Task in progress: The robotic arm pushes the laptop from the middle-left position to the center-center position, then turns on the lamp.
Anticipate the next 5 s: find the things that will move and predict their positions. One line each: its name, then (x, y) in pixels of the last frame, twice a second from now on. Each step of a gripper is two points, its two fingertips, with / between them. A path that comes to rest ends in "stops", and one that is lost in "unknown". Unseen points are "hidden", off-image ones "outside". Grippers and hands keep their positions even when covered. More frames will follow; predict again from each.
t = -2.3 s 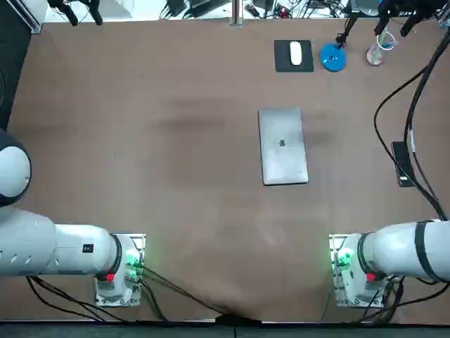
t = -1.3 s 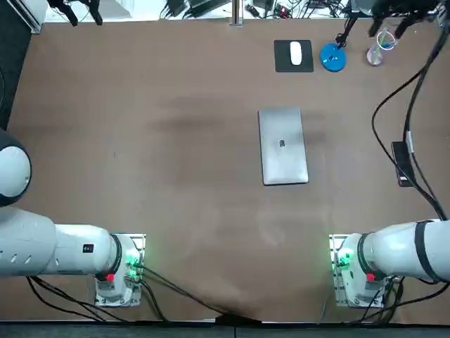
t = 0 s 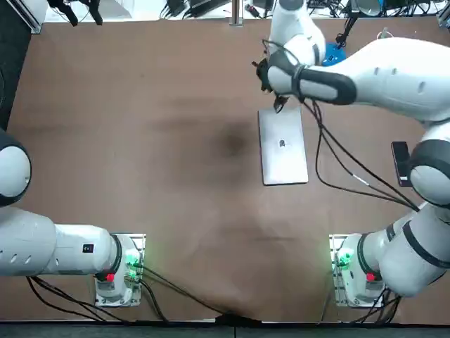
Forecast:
silver laptop: (283, 146) (283, 146) (283, 146) (283, 146) (283, 146) (289, 145) (299, 145) (310, 144) (321, 143) (328, 142) (332, 142)
right gripper: (271, 94)/(277, 112) (266, 107)/(270, 125) (260, 120)/(262, 138) (256, 133)/(256, 150) (259, 137)/(261, 154) (266, 136)/(268, 154) (276, 135)/(278, 152) (287, 133)/(289, 150) (297, 133)/(299, 150) (304, 132)/(306, 150) (309, 132)/(311, 149)

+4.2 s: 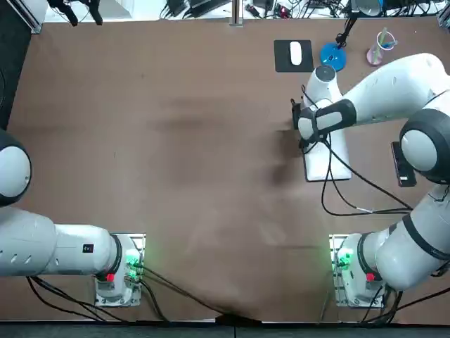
right gripper: (302, 132)/(304, 150) (306, 132)/(308, 150) (310, 128)/(313, 143) (312, 116)/(317, 125) (314, 104)/(321, 107) (317, 90)/(324, 91) (320, 74)/(326, 75) (323, 59)/(328, 60) (326, 59)/(330, 60) stops

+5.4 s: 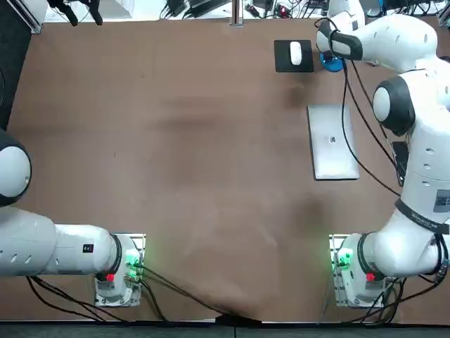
right gripper: (329, 60)/(333, 61) (330, 60)/(333, 61) (330, 60)/(333, 61) (330, 60)/(333, 61) (330, 60)/(333, 61) (330, 61)/(333, 61) (329, 61)/(333, 61) (324, 61)/(329, 61) (311, 58)/(322, 58) (316, 43)/(336, 42) (344, 23)/(369, 22)

